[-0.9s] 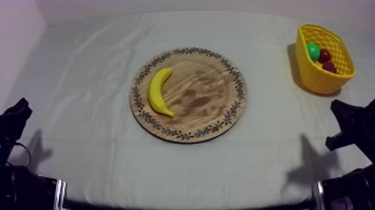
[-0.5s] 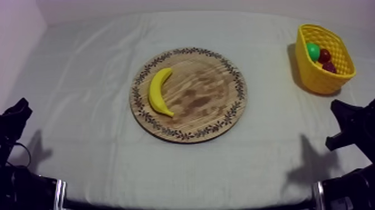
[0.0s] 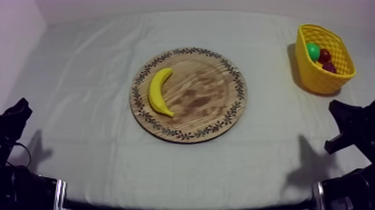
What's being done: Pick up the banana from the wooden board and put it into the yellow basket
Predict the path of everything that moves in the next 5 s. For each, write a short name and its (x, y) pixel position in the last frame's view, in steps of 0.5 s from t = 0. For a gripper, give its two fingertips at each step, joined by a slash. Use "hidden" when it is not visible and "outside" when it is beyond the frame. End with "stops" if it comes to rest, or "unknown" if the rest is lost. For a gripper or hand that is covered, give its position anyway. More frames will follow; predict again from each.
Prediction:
robot's right gripper: (335, 110)/(337, 109) (337, 105)/(337, 105) (357, 52)/(358, 52) outside outside (180, 23)/(187, 21) (161, 60)/(197, 47) (149, 73)/(185, 61) (149, 89)/(181, 77) (149, 90)/(174, 81) (156, 90)/(171, 83)

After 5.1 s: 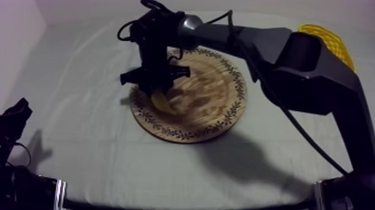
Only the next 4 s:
yellow banana: (161, 94) (183, 63) (263, 28) (306, 34) (317, 57) (318, 65) stops
robot's right gripper: (156, 89)/(170, 82) (181, 58)/(196, 52) (255, 22)/(271, 20) (317, 22)/(332, 25) (327, 31)/(349, 36) (324, 26)/(347, 30) (334, 36)/(347, 35) (349, 80)/(349, 80) (337, 114)/(338, 114)

